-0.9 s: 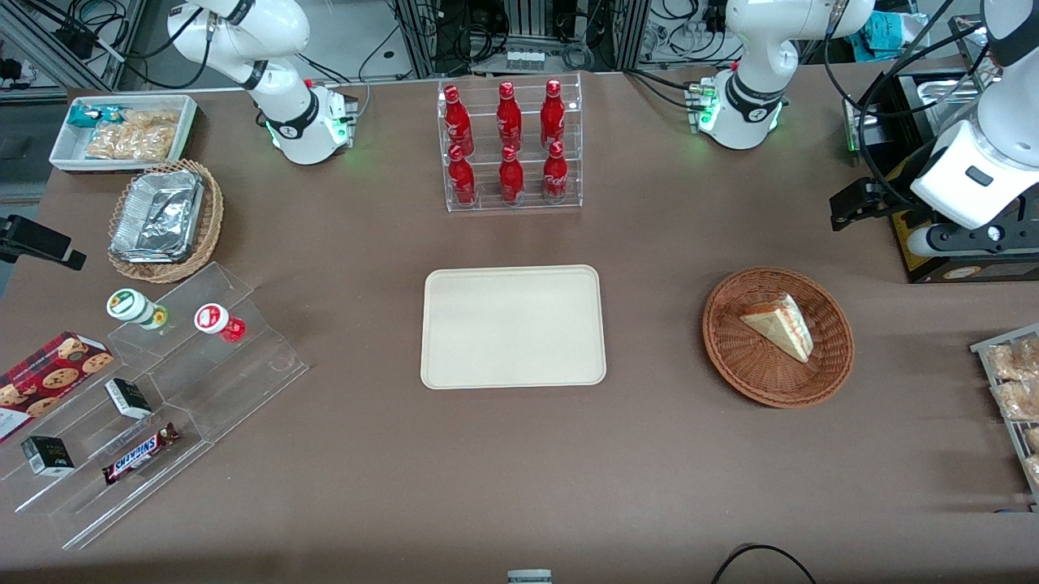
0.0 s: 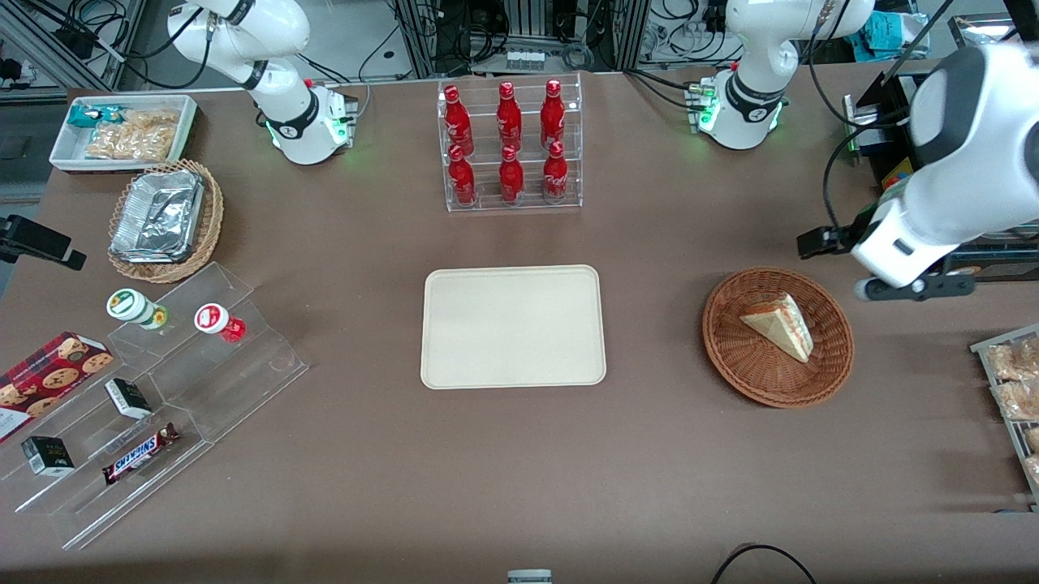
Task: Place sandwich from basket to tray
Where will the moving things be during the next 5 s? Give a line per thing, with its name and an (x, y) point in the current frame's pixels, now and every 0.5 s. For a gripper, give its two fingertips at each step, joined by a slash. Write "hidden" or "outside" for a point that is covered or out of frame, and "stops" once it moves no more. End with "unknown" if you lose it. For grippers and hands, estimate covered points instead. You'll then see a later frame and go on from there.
triangular sandwich: (781, 326) (781, 326) (781, 326) (781, 326) (780, 326) (774, 320) (737, 321) (656, 327) (581, 326) (517, 325) (511, 328)
gripper: (804, 254)/(862, 250) (786, 292)/(833, 283) (795, 320)/(821, 287) (788, 335)/(800, 296) (774, 333)/(783, 300) (775, 323)/(778, 315) (746, 298)/(752, 294) (642, 316)/(649, 314) (549, 312)/(556, 310) (515, 308)/(522, 306) (506, 312)/(519, 308)

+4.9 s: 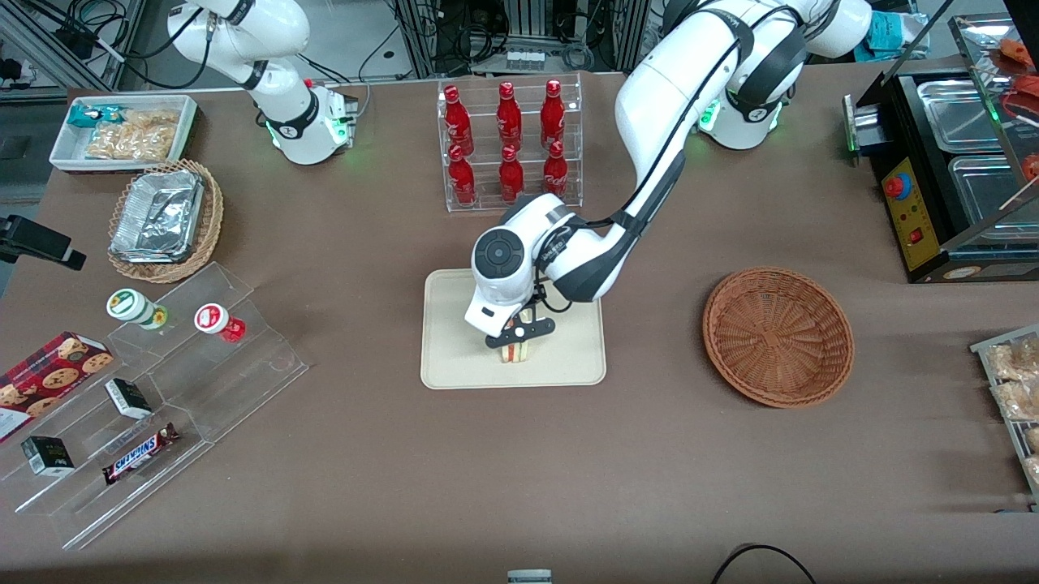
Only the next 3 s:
gripper: (511, 312)/(518, 310) (489, 314)/(526, 304) (539, 301)/(585, 285) (626, 298)/(676, 286) (724, 266)/(780, 259) (810, 237)/(872, 231) (885, 226)/(954, 221)

